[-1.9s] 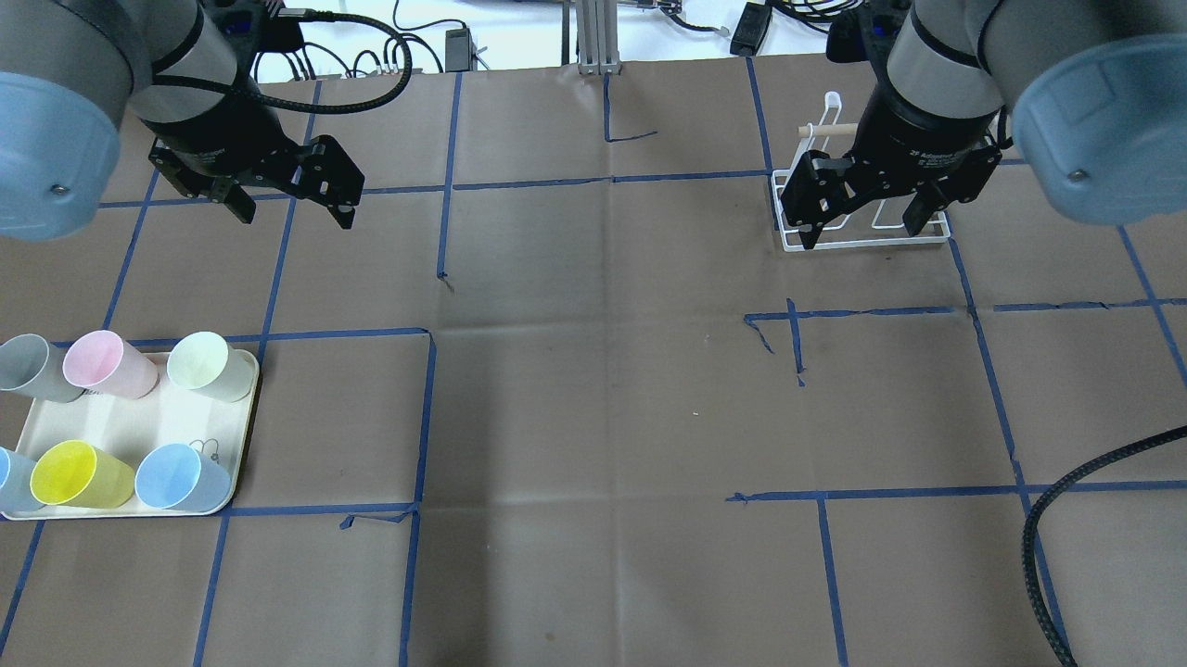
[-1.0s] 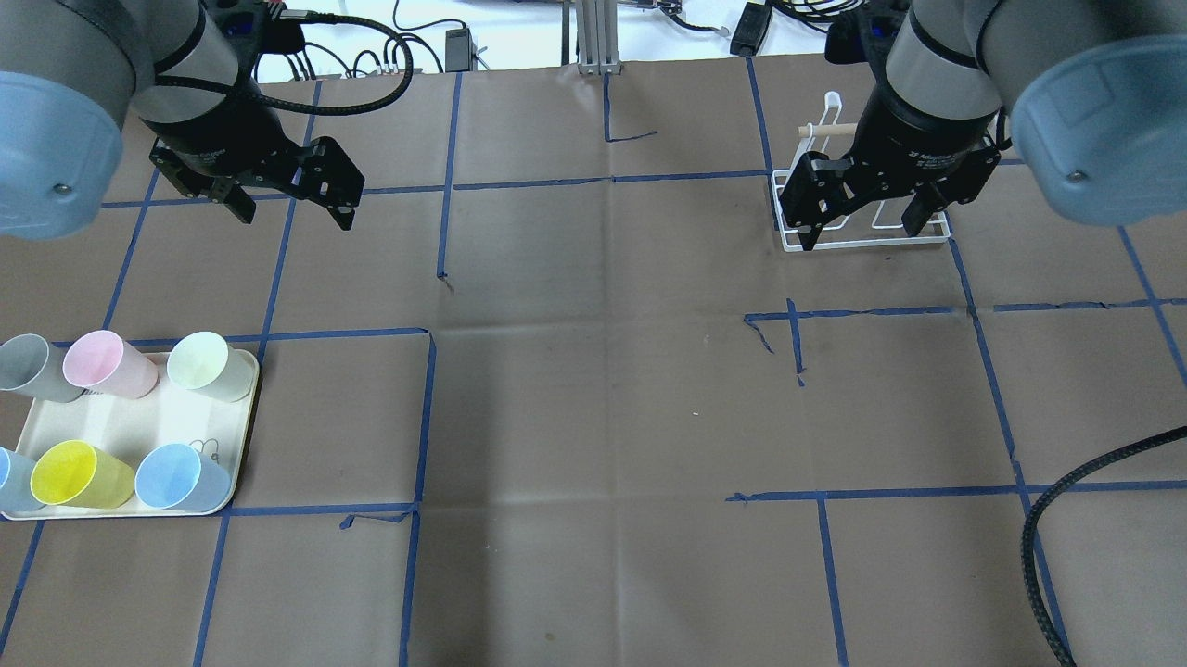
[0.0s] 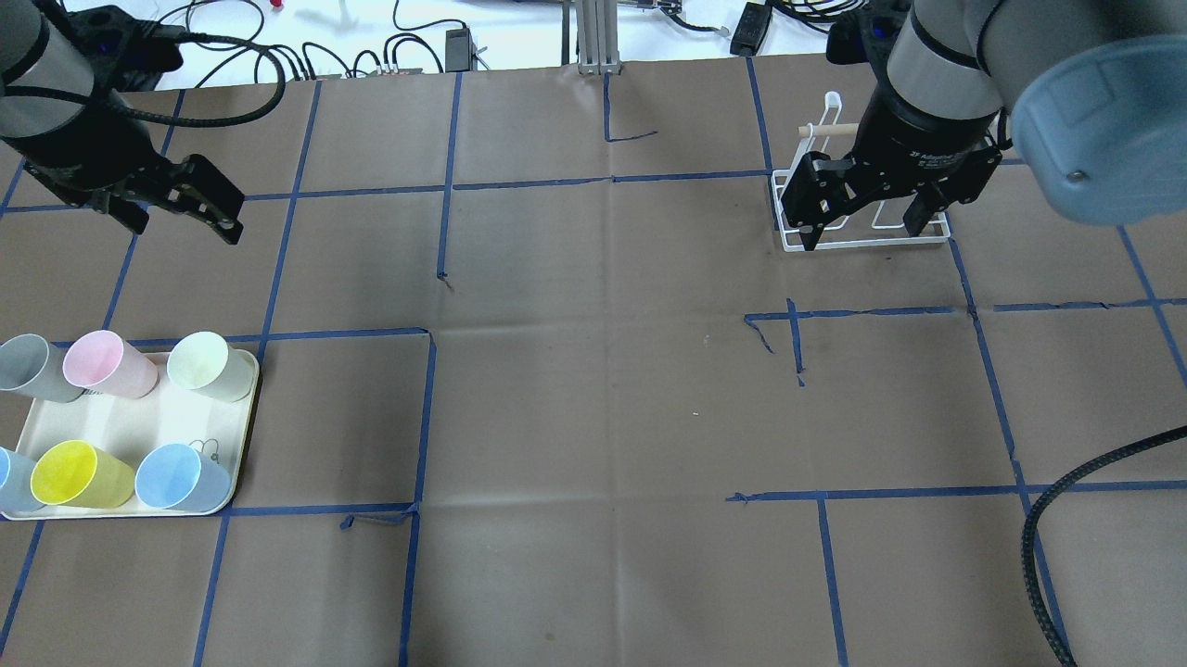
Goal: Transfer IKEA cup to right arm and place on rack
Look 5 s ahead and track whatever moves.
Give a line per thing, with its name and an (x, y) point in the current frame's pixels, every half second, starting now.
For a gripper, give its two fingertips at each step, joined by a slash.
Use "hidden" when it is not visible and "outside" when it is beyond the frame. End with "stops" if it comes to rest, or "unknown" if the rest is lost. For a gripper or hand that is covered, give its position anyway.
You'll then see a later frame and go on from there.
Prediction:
white cup: (211, 367) (211, 367) (211, 367) (211, 367) (211, 367) (204, 362) (189, 353) (173, 344) (108, 290) (108, 221) (189, 140)
robot's left gripper: (146, 227)/(234, 236) (86, 288)/(171, 292) (107, 326)/(189, 328) (162, 339)/(234, 341) (191, 358)/(258, 359) (195, 362)/(258, 364) (220, 365)/(236, 366) (202, 345)/(204, 345) (122, 284)/(124, 285) (111, 209)/(113, 209) (193, 131)/(195, 131)
robot's right gripper: (808, 243)/(903, 231) (808, 243)/(903, 230) (808, 242)/(902, 230) (808, 242)/(902, 230) (808, 243)/(902, 231) (807, 243)/(901, 231) (807, 244)/(901, 232) (802, 242)/(896, 230) (736, 212)/(818, 207) (649, 199)/(717, 208) (624, 164)/(681, 208)

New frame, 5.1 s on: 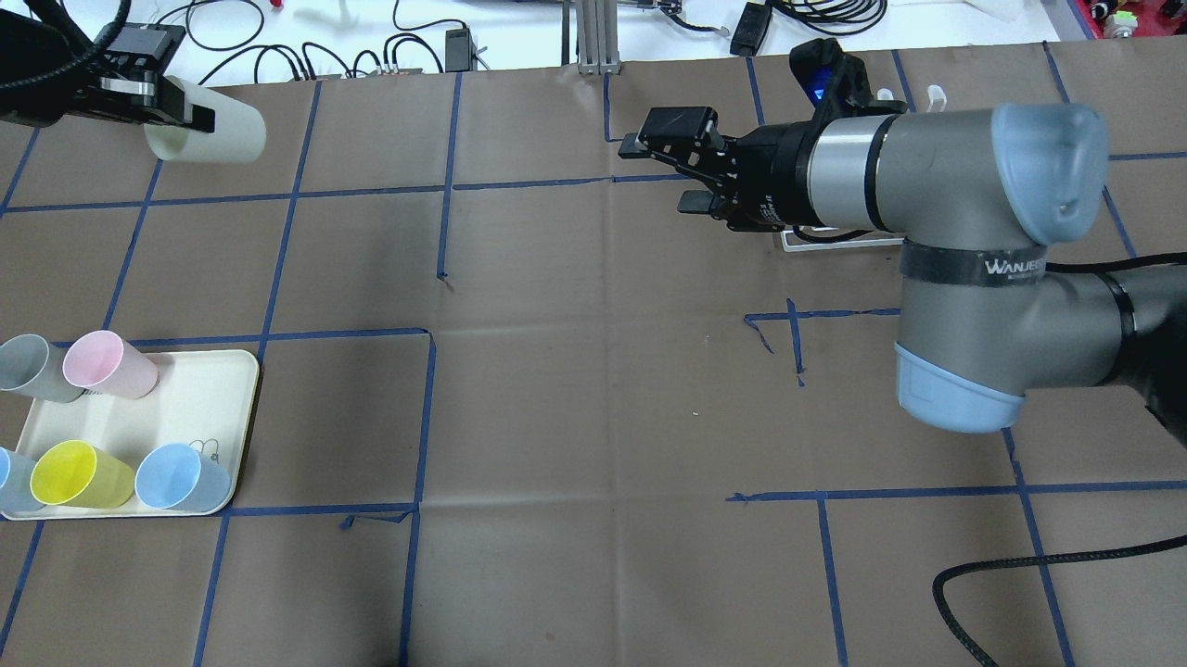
white cup: (206, 124) (297, 102) (367, 116) (427, 138) (488, 160) (528, 175) (533, 179) (553, 181) (560, 162) (557, 146) (571, 152)
robot's left gripper: (210, 123)/(211, 123) (305, 112)/(307, 112) (368, 134)/(369, 135) (435, 156)/(436, 157) (483, 179)/(484, 180) (524, 200)/(525, 201) (528, 203)/(529, 204) (547, 202)/(547, 203) (554, 174)/(555, 175) (555, 165)/(556, 166) (573, 172)/(574, 173)
robot's right gripper: (625, 150)/(679, 201) (638, 93)/(673, 167) (649, 66)/(674, 145) (651, 60)/(676, 138) (649, 61)/(674, 139) (644, 64)/(669, 137) (685, 112)/(706, 181) (645, 170)/(650, 246) (623, 171)/(622, 251) (613, 134)/(613, 217) (592, 121)/(594, 204)

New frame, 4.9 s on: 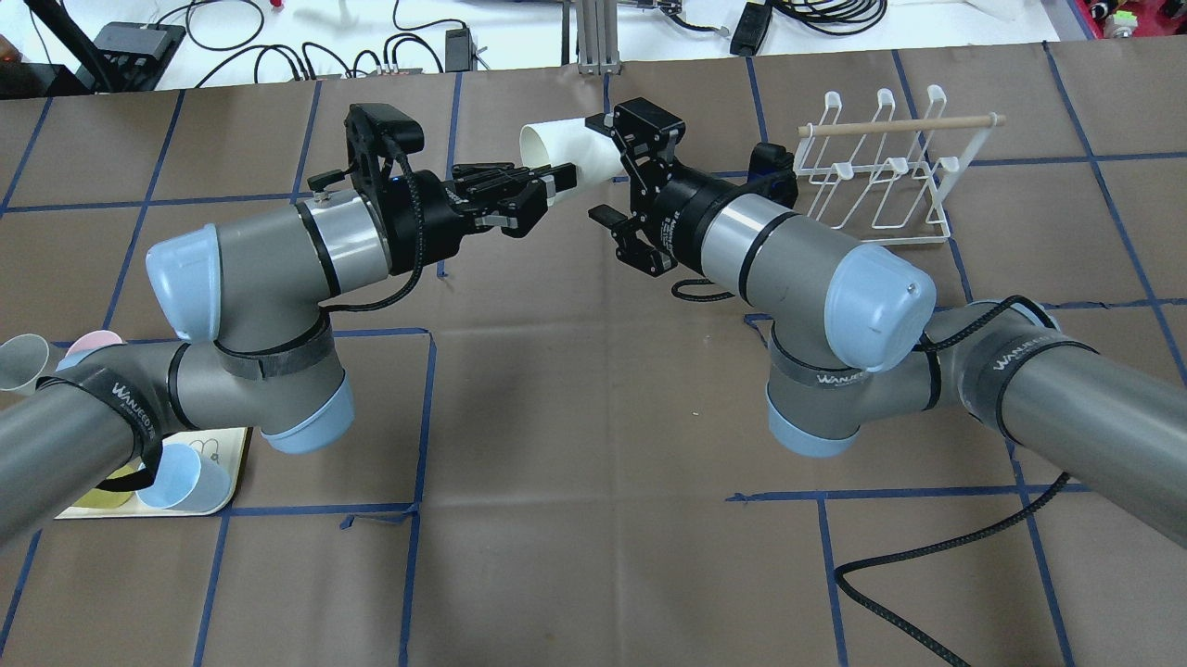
white cup: (571, 152) (573, 154) (573, 154) (572, 154) (570, 151) (582, 140) (634, 102) (726, 68) (817, 25) (849, 11) (854, 22)
robot's left gripper: (572, 172)/(573, 172) (576, 173)/(577, 173) (575, 172)/(577, 173) (575, 171)/(576, 172) (563, 165)/(585, 175) (534, 152)/(584, 177) (475, 138)/(523, 157) (418, 142)/(468, 138) (364, 170)/(424, 150) (322, 200)/(400, 186) (246, 212)/(340, 209)
robot's right gripper: (595, 123)/(597, 206) (581, 111)/(585, 193) (581, 112)/(584, 190) (576, 117)/(579, 177) (574, 113)/(577, 173) (576, 104)/(579, 165) (625, 56)/(633, 114) (718, 26)/(748, 63) (791, 5)/(843, 7) (836, 10)/(893, 1) (842, 25)/(896, 17)

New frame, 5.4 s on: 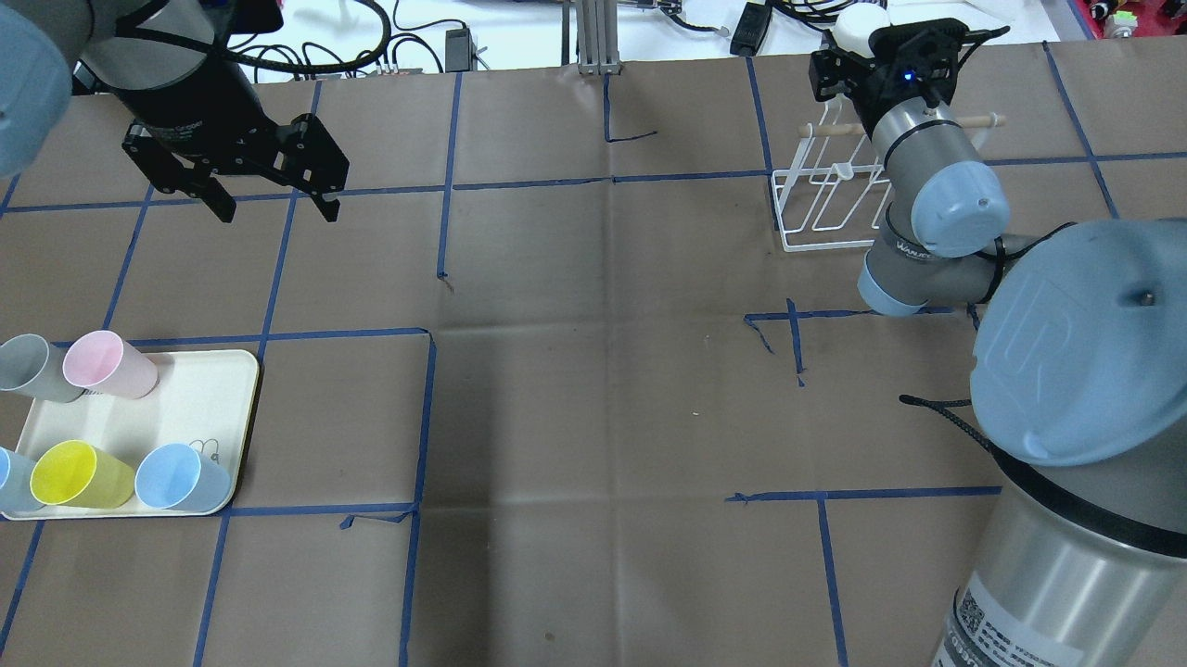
white cup: (859, 31) (847, 52) (838, 69) (827, 124) (827, 124) (827, 124) (827, 124) (827, 124) hidden hidden hidden
light blue cup: (184, 478) (184, 478) (184, 478) (184, 478) (184, 478) (184, 478) (184, 478) (184, 478) (182, 481) (155, 454) (97, 368)
robot's left gripper: (234, 216)/(329, 215) (152, 279)/(246, 274) (90, 366)/(182, 358) (69, 393)/(156, 390) (122, 421)/(201, 421) (159, 446)/(230, 447) (161, 476)/(230, 475) (170, 483)/(235, 482) (191, 486)/(215, 485) (183, 465)/(185, 465) (106, 372)/(108, 372)
robot's right gripper: (829, 33)/(881, 25) (809, 56)/(860, 48) (807, 66)/(857, 57) (801, 64)/(871, 52) (807, 35)/(880, 22) outside outside outside/(760, 2) outside/(721, 35) outside/(706, 48) outside/(692, 72)

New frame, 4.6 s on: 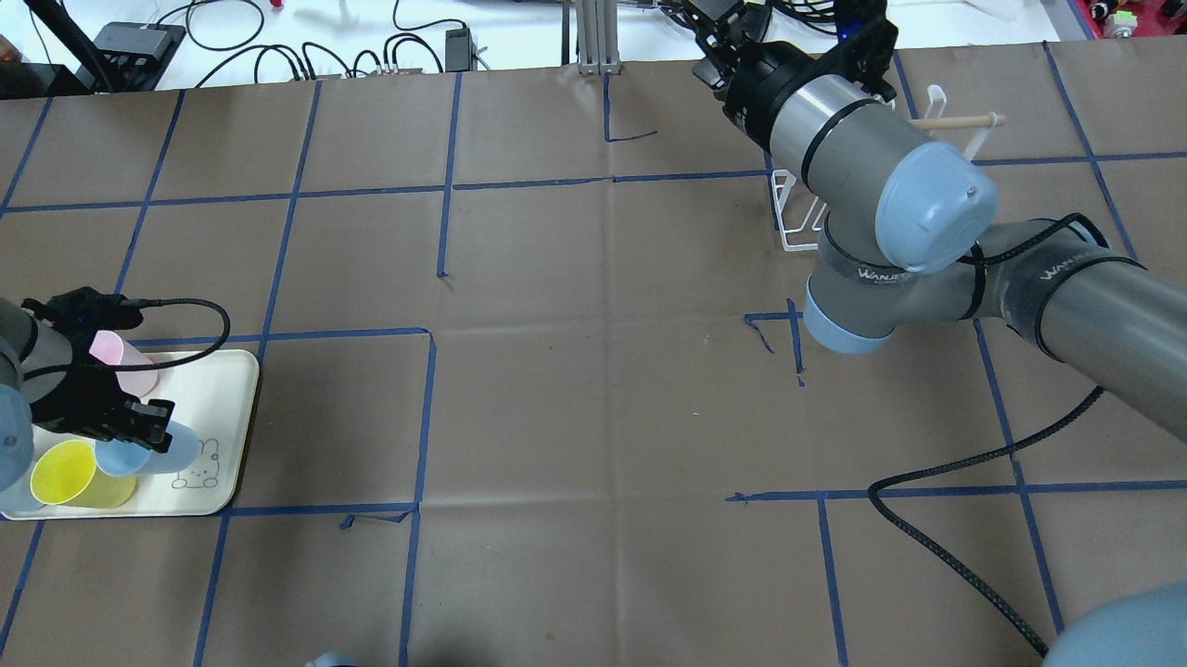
light blue cup: (146, 445) (92, 336) (173, 211) (247, 133) (317, 91) (408, 95) (459, 106) (488, 122) (539, 132) (551, 133) (551, 133)
robot's left gripper: (162, 443)/(165, 443) (94, 336)/(97, 336) (160, 206)/(162, 206) (253, 116)/(254, 116) (310, 98)/(311, 98) (413, 98)/(414, 99) (455, 148)/(457, 149) (486, 146)/(488, 147) (536, 159)/(537, 160) (546, 160)/(547, 162) (546, 161)/(548, 162)
robot's right gripper: outside/(698, 61) outside/(694, 70) outside/(697, 66) outside/(699, 72) (692, 15)/(692, 101) (696, 19)/(685, 110) (695, 22)/(685, 112) (683, 33)/(682, 119) (638, 47)/(646, 127) (616, 63)/(626, 140) (597, 79)/(609, 155)

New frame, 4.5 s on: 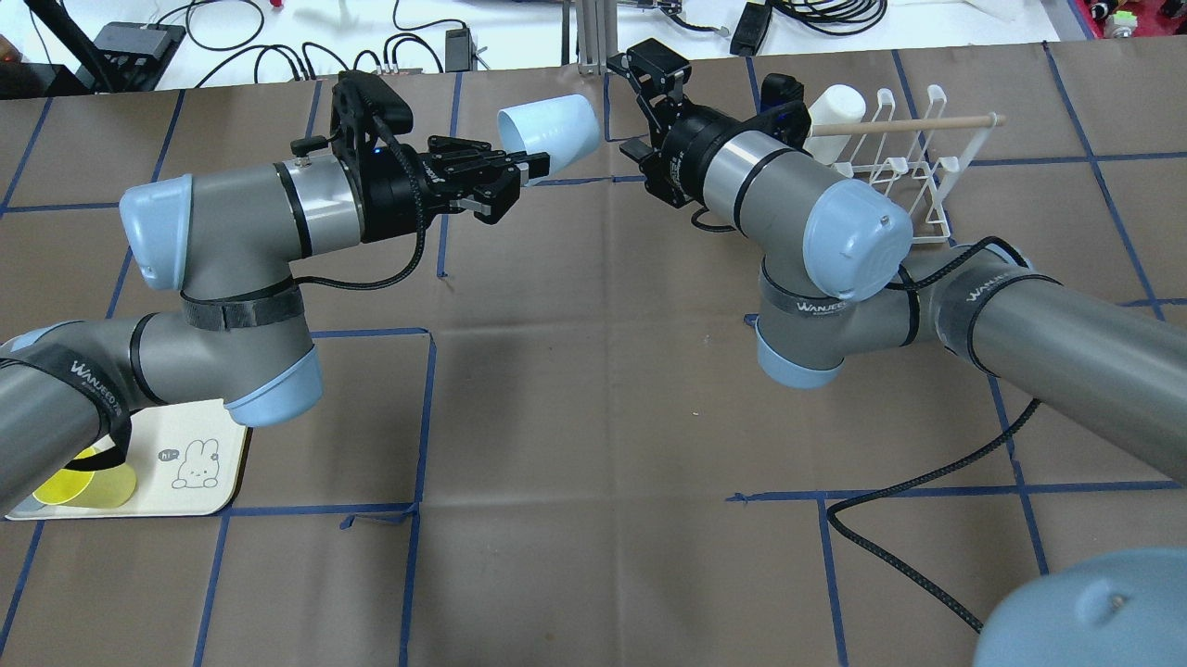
light blue cup: (551, 133) (551, 133) (551, 133) (551, 133) (551, 133) (550, 133) (547, 135) (555, 129) (570, 120) (584, 112) (646, 87)
robot's left gripper: (546, 160)/(547, 162) (546, 161)/(548, 162) (546, 160)/(547, 162) (545, 160)/(547, 161) (546, 160)/(547, 161) (545, 159)/(547, 160) (545, 159)/(547, 160) (544, 158)/(548, 161) (521, 144)/(556, 170) (450, 126)/(496, 154) (364, 126)/(414, 141)
robot's right gripper: (616, 63)/(627, 140) (597, 79)/(609, 155) (572, 84)/(584, 162) (560, 80)/(572, 158) (557, 83)/(569, 160) (555, 86)/(567, 162) (544, 96)/(554, 155) (537, 95)/(547, 152) (537, 94)/(547, 151) (568, 79)/(575, 136) (650, 37)/(656, 94)

